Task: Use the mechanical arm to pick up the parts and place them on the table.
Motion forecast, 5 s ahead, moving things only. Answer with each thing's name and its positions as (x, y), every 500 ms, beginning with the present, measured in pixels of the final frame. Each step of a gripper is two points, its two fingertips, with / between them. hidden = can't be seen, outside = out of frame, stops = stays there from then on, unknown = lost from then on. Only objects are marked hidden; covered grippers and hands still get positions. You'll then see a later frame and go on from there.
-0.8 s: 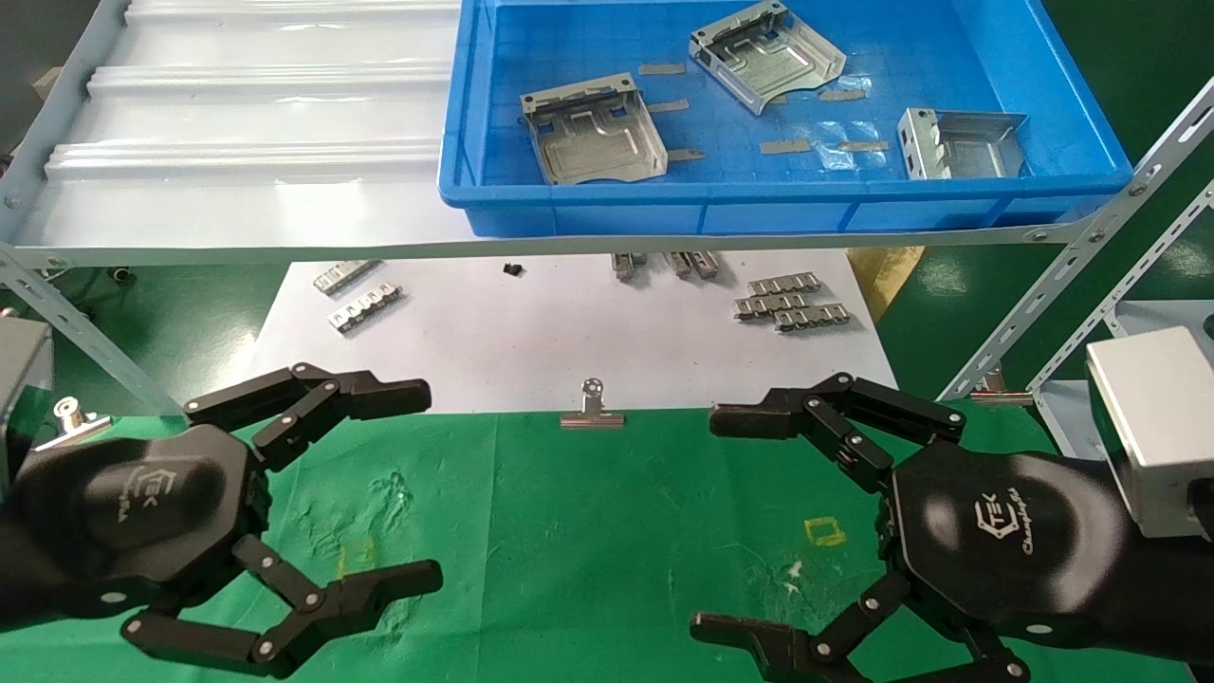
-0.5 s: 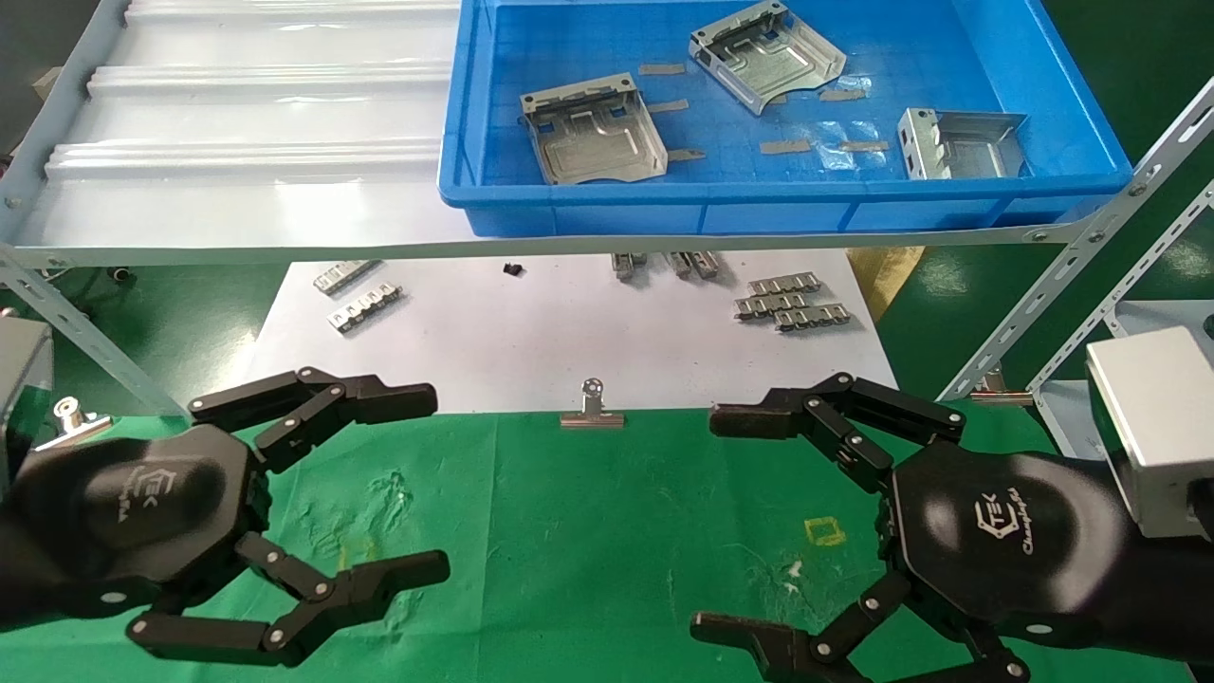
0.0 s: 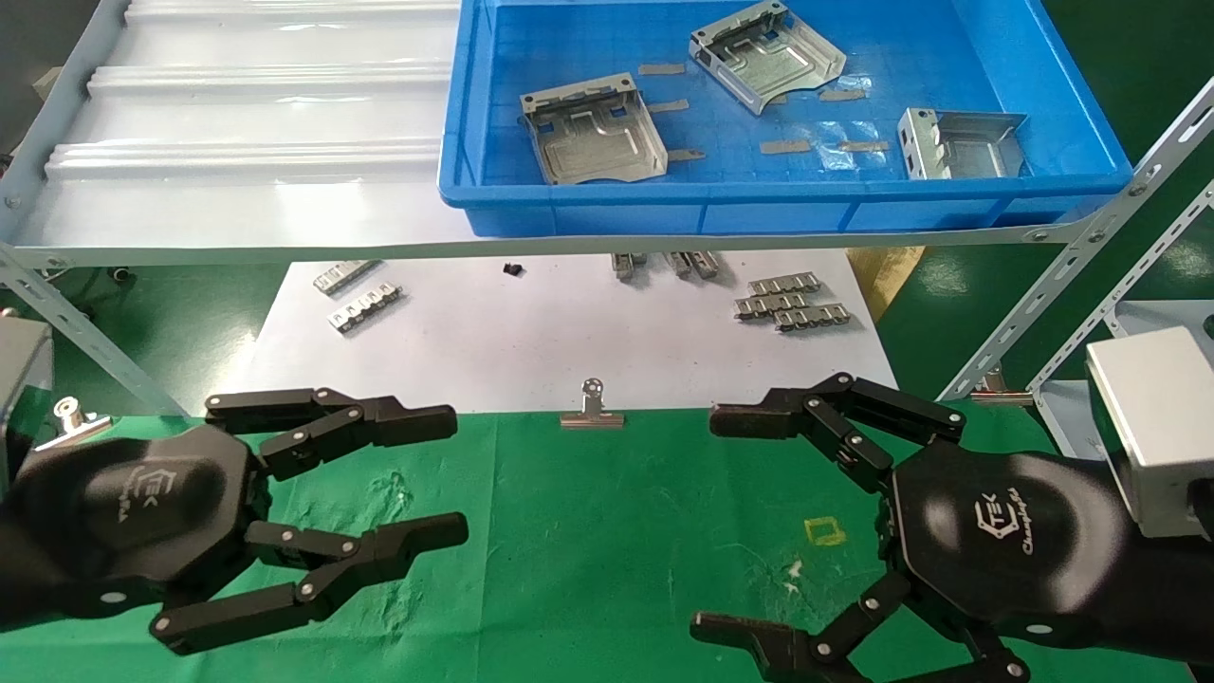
stamped silver metal bracket: (764, 55) (764, 55) (764, 55) (764, 55) (764, 55) (764, 55) (765, 45) (766, 18) (775, 107) (787, 225) (798, 343)
robot's left gripper: (459, 540)/(458, 432) (470, 501)/(469, 463) (471, 486)/(471, 477) (471, 486)/(471, 477) (470, 500)/(469, 464) (462, 533)/(460, 437) (443, 568)/(444, 413) (436, 580)/(438, 406) stops
robot's right gripper: (716, 648)/(719, 476) (722, 607)/(729, 441) (706, 200)/(753, 117) (704, 83)/(766, 38) (709, 87)/(771, 44) (688, 96)/(734, 70) (706, 96)/(727, 84) (720, 62)/(725, 58) (727, 26)/(730, 22) (753, 161)/(753, 156) (805, 442)/(804, 436)

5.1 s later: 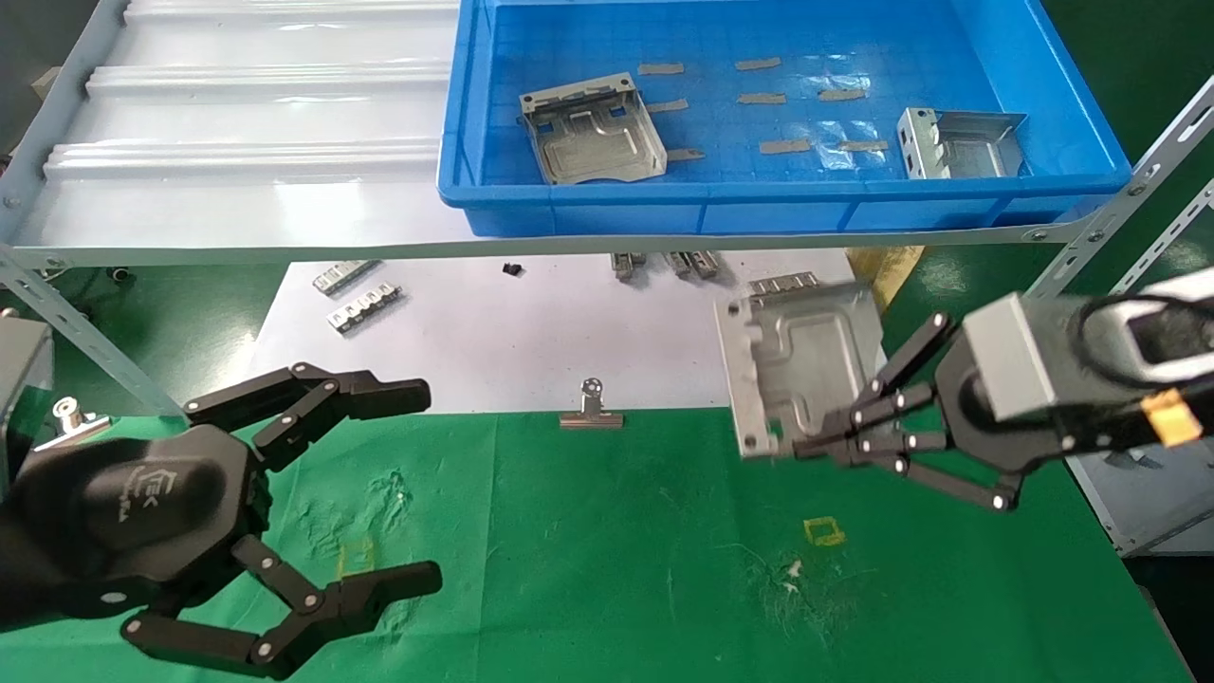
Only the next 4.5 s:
stamped silver metal bracket: (801, 366) (820, 540) (845, 544) (847, 531) (852, 524) stops
robot's right gripper: (815, 500)/(813, 494) (872, 648)/(869, 643) (859, 625)/(857, 620) (863, 610)/(861, 606) (870, 602)/(868, 597) (876, 584)/(873, 575) (829, 544)/(819, 506) (814, 563)/(798, 488) (735, 594)/(726, 497) (684, 599)/(685, 488)

